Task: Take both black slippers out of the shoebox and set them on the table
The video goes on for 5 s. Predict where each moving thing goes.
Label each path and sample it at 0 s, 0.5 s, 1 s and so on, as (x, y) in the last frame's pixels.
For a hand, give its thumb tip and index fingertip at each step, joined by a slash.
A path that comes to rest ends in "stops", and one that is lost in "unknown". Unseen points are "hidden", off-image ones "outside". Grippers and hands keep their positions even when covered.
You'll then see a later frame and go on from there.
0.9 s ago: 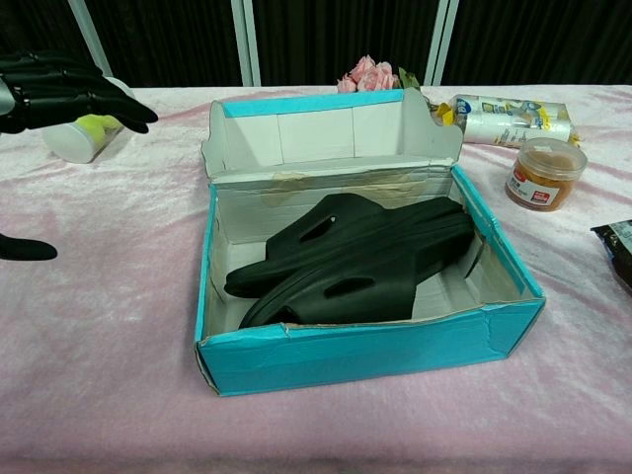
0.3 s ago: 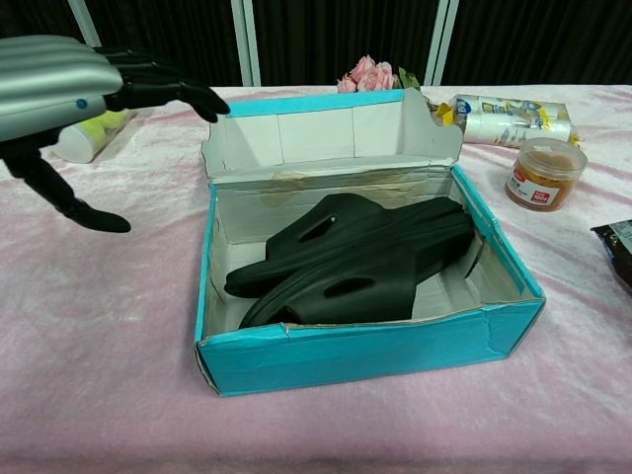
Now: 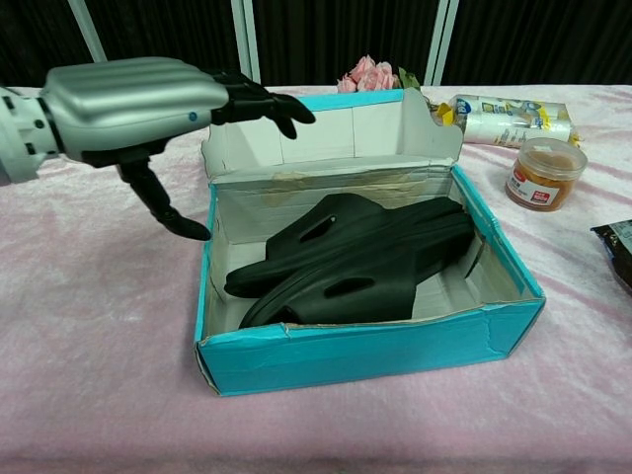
black slipper: (341, 244) (350, 243) (382, 239) (383, 227) (377, 191) (367, 114) (225, 65) (35, 136) (39, 186) (83, 237) (83, 238)
black slipper: (357, 282) (368, 280) (414, 276) (426, 276) stops
turquoise shoebox: (357, 247) (366, 245) (401, 242) (408, 240) stops
left robot hand: (209, 237)/(294, 137) (278, 257)/(354, 173) (327, 252)/(392, 188) (335, 226)/(394, 181) (327, 181)/(393, 136) (304, 93)/(393, 38) (158, 37)/(248, 3) (0, 123)/(39, 71) (0, 198)/(76, 112) outside outside

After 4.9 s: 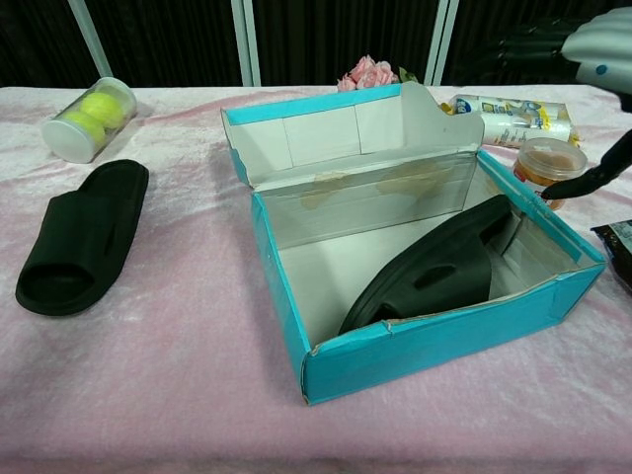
black slipper: (430, 276) (432, 278) (434, 281) (426, 279) (409, 266) (422, 183) (508, 72) (602, 59) (626, 96) (592, 109) (574, 136)
clear jar with orange contents: (545, 175) (545, 175) (545, 175) (545, 175) (545, 175) (545, 175) (545, 175) (545, 175) (541, 169) (524, 158) (512, 153)
right robot hand: (542, 195)/(464, 77) (545, 244)/(451, 171) (528, 275)/(438, 236) (491, 263)/(430, 239) (468, 228)/(422, 213) (490, 143)/(444, 121) outside outside outside (614, 134)/(597, 84) (612, 156)/(586, 81)

